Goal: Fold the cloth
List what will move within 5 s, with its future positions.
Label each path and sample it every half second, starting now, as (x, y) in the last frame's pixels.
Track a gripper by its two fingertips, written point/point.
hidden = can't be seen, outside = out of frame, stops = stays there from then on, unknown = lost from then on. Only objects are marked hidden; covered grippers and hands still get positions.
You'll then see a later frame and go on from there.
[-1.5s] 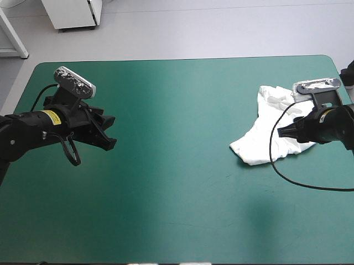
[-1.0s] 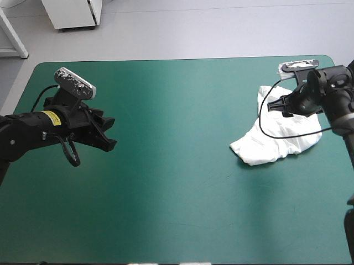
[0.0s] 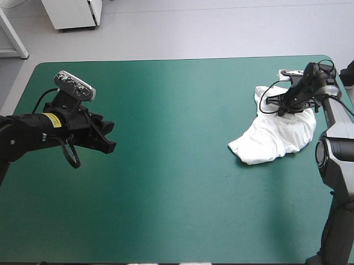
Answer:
white T-shirt: (275, 128) (248, 134) (221, 140) (194, 146) (196, 146) stops
left gripper: (114, 124)/(103, 116) (111, 127)/(99, 119) (107, 130)/(95, 122) (103, 132)/(91, 125) (104, 127)/(94, 120) (133, 116)/(126, 111) (158, 111)/(146, 106) (163, 117)/(152, 113) (166, 118)/(158, 116) (169, 119)/(166, 117) (171, 121)/(168, 119)
right gripper: (280, 115)/(284, 113) (246, 121)/(251, 118) (212, 128)/(218, 124) (178, 134)/(184, 130) (204, 116)/(213, 107) (209, 144)/(209, 127) (194, 174)/(195, 155) (189, 179)/(190, 160) (187, 189)/(187, 170) (185, 209)/(180, 193) (176, 200)/(173, 189)

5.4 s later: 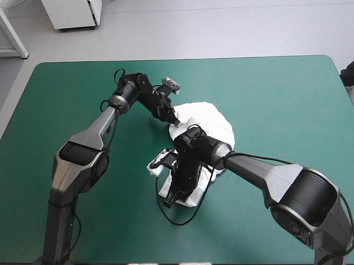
white T-shirt: (197, 149) (191, 122) (183, 97) (169, 124) (175, 144) (188, 147) (187, 155) (186, 160) stops
left gripper: (171, 121)/(169, 120) (144, 85)/(142, 83) (107, 50)/(104, 46) outside outside (72, 34)/(69, 30) (114, 61)/(112, 58) (144, 81)/(141, 80) (139, 88)/(141, 76) (100, 149)/(106, 131) (98, 210)/(100, 194)
right gripper: (178, 200)/(176, 196) (223, 138)/(223, 135) (278, 77)/(279, 73) outside outside (271, 41)/(272, 38) (251, 72)/(252, 69) (238, 96)/(237, 90) (242, 96)/(244, 83) (262, 140)/(256, 121) (274, 183)/(266, 163)

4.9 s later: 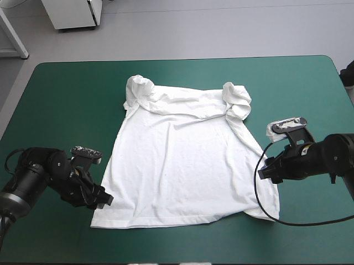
white T-shirt: (186, 160) (186, 160) (186, 160) (186, 160) (186, 160) (186, 160) (186, 160) (185, 159) (176, 139) (170, 102) (177, 73)
left gripper: (98, 208)/(101, 191) (97, 221)/(95, 206) (100, 225)/(94, 213) (101, 223)/(98, 217) (101, 222)/(99, 219) (101, 222)/(99, 220) (101, 222)/(99, 220) (104, 221)/(103, 219) (84, 162)/(81, 159) (51, 87)/(48, 82) outside
right gripper: (274, 182)/(267, 162) (273, 187)/(264, 167) (275, 190)/(267, 170) (280, 197)/(272, 177) (277, 205)/(271, 186) (270, 213)/(267, 197) (270, 217)/(268, 207) (261, 215)/(260, 210) (267, 153)/(268, 149) (292, 82)/(293, 76) outside

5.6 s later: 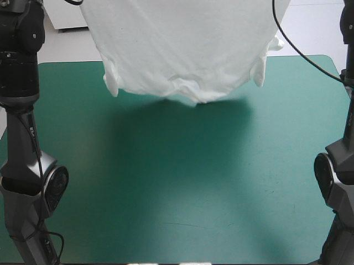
white T-shirt: (185, 38) (187, 53) (189, 68) (188, 83) (185, 103) (187, 126) (189, 148) (190, 153) stops
left gripper: outside outside outside (128, 100)/(126, 97) (109, 155)/(109, 152) (98, 187)/(98, 184) (95, 226)/(94, 222) (98, 237)/(98, 233) (91, 227)/(101, 211) (108, 139)/(109, 124) (127, 137)/(123, 125)
right gripper: outside outside outside (255, 95)/(256, 91) (264, 131)/(264, 128) (280, 180)/(280, 177) (288, 227)/(287, 224) (290, 238)/(288, 233) (289, 226)/(280, 206) (266, 148)/(263, 132) (255, 138)/(254, 122)

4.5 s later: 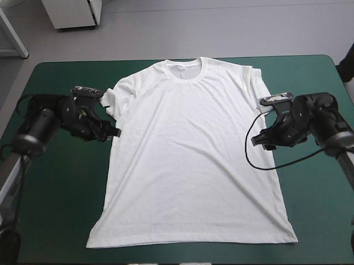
white T-shirt: (190, 153) (190, 153) (190, 153) (190, 153) (190, 153) (190, 153) (190, 153) (191, 155) (191, 161) (184, 133) (184, 94)
left gripper: (107, 139)/(108, 124) (126, 138)/(122, 125) (125, 136)/(120, 126) (120, 134)/(118, 131) (120, 134)/(118, 132) (121, 135)/(119, 132) (123, 135)/(121, 132) (124, 126)/(122, 123) (102, 111)/(101, 108) (75, 79)/(75, 75) (72, 33)/(71, 29)
right gripper: (267, 149)/(263, 132) (255, 138)/(254, 122) (253, 138)/(252, 123) (252, 137)/(255, 124) (255, 125)/(270, 122) (255, 126)/(272, 126) (249, 127)/(252, 125) (246, 132)/(248, 130) (270, 107)/(271, 104) (294, 87)/(294, 83) (301, 42)/(301, 38)

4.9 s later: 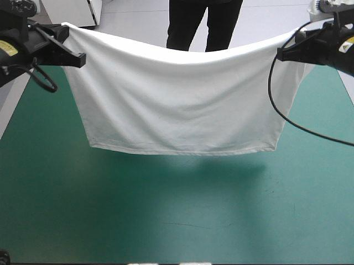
white T-shirt: (183, 96) (186, 87) (189, 90) (189, 123) (188, 148) (188, 152) stops
left gripper: (69, 31)/(67, 27) (89, 43)/(87, 39) (107, 65)/(106, 63) (106, 131)/(105, 129) (101, 189)/(100, 186) (99, 194)/(97, 183) (93, 171)/(97, 157) (93, 155)/(99, 141) stops
right gripper: (304, 41)/(304, 36) (287, 49)/(287, 45) (273, 70)/(273, 67) (272, 132)/(273, 129) (271, 179)/(272, 176) (268, 181)/(272, 171) (281, 174)/(278, 157) (275, 155)/(274, 140) (268, 154)/(283, 148) (268, 155)/(279, 152) (269, 155)/(272, 152)

